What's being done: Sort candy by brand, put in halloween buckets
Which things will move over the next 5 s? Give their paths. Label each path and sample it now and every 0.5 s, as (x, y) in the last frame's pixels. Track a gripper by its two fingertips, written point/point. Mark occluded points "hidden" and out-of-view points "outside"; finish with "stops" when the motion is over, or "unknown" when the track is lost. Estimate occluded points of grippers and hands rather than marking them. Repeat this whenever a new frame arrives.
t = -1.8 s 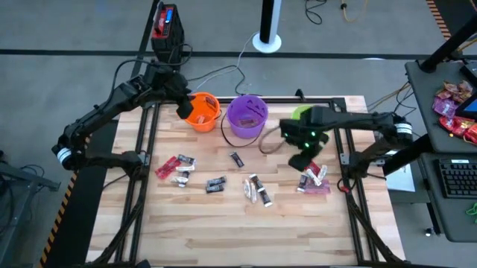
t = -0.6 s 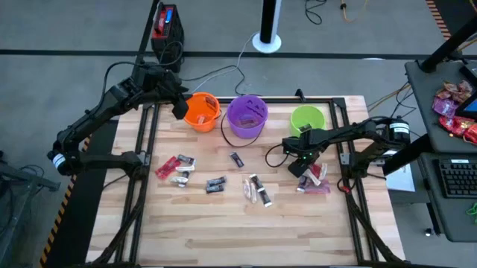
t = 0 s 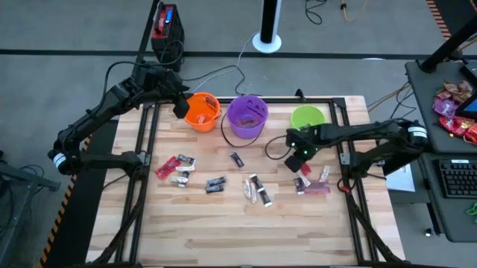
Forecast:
red candy packet: (305, 167) (249, 113) (248, 119) stops
robot's left gripper: (190, 89)/(193, 94) (196, 99)/(198, 104) (201, 140)/(203, 145) (212, 168)/(214, 176) (215, 174)/(216, 182) (214, 177)/(215, 184) (217, 178)/(217, 178) (219, 176)/(219, 177) (223, 175)/(224, 183) (224, 178)/(224, 179) (242, 153)/(242, 153)
robot's right gripper: (296, 159)/(296, 159) (248, 106)/(248, 106) (245, 105)/(247, 102) (257, 115)/(260, 108) (259, 118)/(262, 112) (259, 119)/(262, 112) (260, 120)/(263, 113) (264, 123)/(266, 117) (265, 125)/(267, 119) (268, 131)/(270, 124) (264, 128)/(266, 122)

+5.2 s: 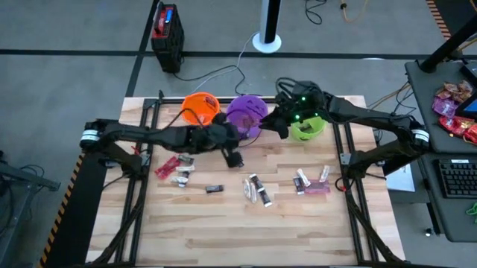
dark chocolate bar: hidden (261, 125) (262, 124) (262, 124) hidden hidden hidden (303, 126) stops
robot's left gripper: (246, 136)/(246, 136) (257, 129)/(257, 130) (257, 125)/(257, 125) (255, 123)/(257, 127) (248, 123)/(252, 133) (247, 124)/(251, 133) (225, 127)/(227, 135) (212, 126)/(215, 132) (205, 117)/(207, 124) (200, 100)/(203, 107) (207, 114)/(208, 120)
robot's right gripper: (259, 126)/(260, 121) (257, 126)/(259, 122) (258, 126)/(259, 124) (259, 124)/(259, 124) (282, 113)/(282, 113) (309, 117)/(312, 116) (299, 157)/(302, 153) (306, 175)/(311, 171) (299, 173)/(304, 169) (299, 176)/(303, 173) (279, 165)/(280, 164)

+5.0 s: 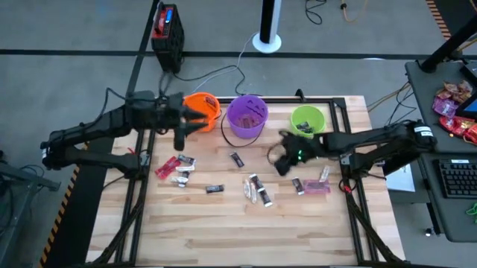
white candy roll: hidden (240, 118) (232, 121) (217, 113) (202, 103) hidden hidden (206, 118) stops
robot's left gripper: (208, 118)/(209, 124) (230, 126)/(230, 130) (235, 126)/(233, 133) (237, 128)/(236, 129) (202, 107)/(203, 108) (197, 107)/(202, 109) (200, 104)/(205, 107) (204, 102)/(209, 106) (204, 101)/(209, 105) (206, 96)/(211, 100) (206, 95)/(211, 99)
robot's right gripper: (274, 162)/(275, 161) (242, 116)/(242, 114) (229, 118)/(229, 116) (227, 117)/(228, 111) (242, 109)/(245, 104) (250, 121)/(254, 117) (293, 171)/(298, 167) (315, 194)/(318, 187) (312, 194)/(316, 188) (311, 189)/(311, 188) (299, 181)/(299, 181)

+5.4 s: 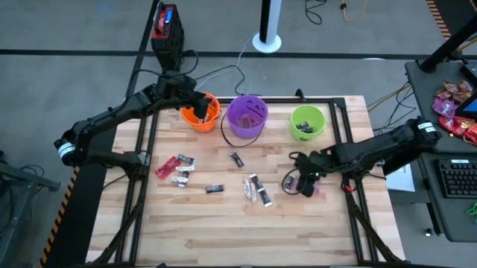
pinkish red candy packet: (307, 186) (306, 187) (304, 188) hidden (250, 103) (247, 116) (247, 119) stops
dark chocolate bar: (215, 189) (215, 189) (215, 189) (215, 189) (215, 189) (215, 189) (215, 189) (215, 189) (215, 189) (217, 184) (220, 171)
robot's left gripper: (206, 95)/(211, 100) (207, 96)/(211, 100) (207, 96)/(211, 100) (216, 127)/(216, 133) (207, 155)/(208, 161) (202, 169)/(202, 178) (208, 178)/(207, 187) (211, 184)/(212, 193) (213, 187)/(214, 191) (216, 186)/(216, 186) (221, 163)/(221, 163)
robot's right gripper: (299, 180)/(300, 179) (302, 191)/(306, 182) (301, 187)/(302, 186) (265, 135)/(265, 135) (245, 97)/(246, 95) (242, 107)/(246, 102) (249, 111)/(255, 105) (251, 114)/(257, 108) (251, 115)/(257, 109) (253, 117)/(258, 110) (245, 146)/(249, 142)

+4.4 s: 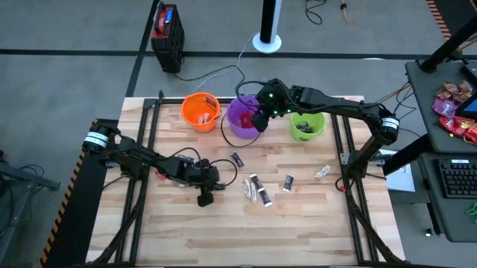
dark chocolate bar: (216, 188) (220, 171) (218, 169) (216, 166) (216, 166) (217, 166) (218, 168) (221, 170) (222, 170) (222, 168) (223, 165)
robot's left gripper: (216, 187)/(216, 187) (220, 170)/(220, 170) (226, 153)/(226, 153) (220, 149)/(220, 149) (213, 165)/(213, 165) (214, 164)/(217, 170) (216, 168)/(217, 169) (222, 160)/(222, 160) (221, 166)/(223, 171) (218, 169)/(221, 174) (221, 170)/(221, 170)
robot's right gripper: (253, 116)/(258, 110) (248, 140)/(252, 136) (233, 150)/(238, 146) (233, 157)/(237, 153) (237, 155)/(241, 150) (240, 157)/(244, 151) (241, 157)/(245, 151) (235, 160)/(239, 154) (236, 161)/(240, 155) stops

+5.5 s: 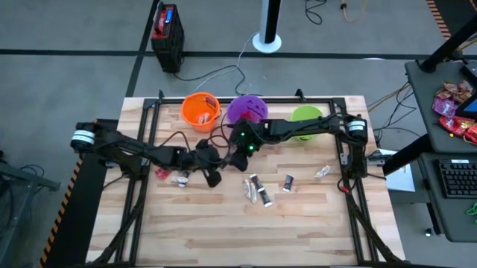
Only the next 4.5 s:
dark chocolate bar: (224, 161) (226, 159) (231, 157) (232, 157) (233, 157) hidden hidden hidden (306, 127) (306, 127)
robot's left gripper: (226, 162)/(226, 162) (224, 161)/(224, 161) (227, 159)/(227, 159) (228, 158)/(228, 158) (228, 158)/(228, 158) (227, 158)/(227, 158) (205, 166)/(205, 166) (196, 166)/(196, 166) (190, 168)/(190, 169) (186, 169)/(187, 173)
robot's right gripper: (230, 164)/(232, 157) (231, 157)/(233, 151) (231, 159)/(234, 150) (229, 158)/(230, 154) (230, 158)/(230, 157) (241, 160)/(241, 160) (286, 134)/(286, 134) (306, 114)/(308, 113) (298, 115)/(305, 111) (288, 117)/(295, 112)

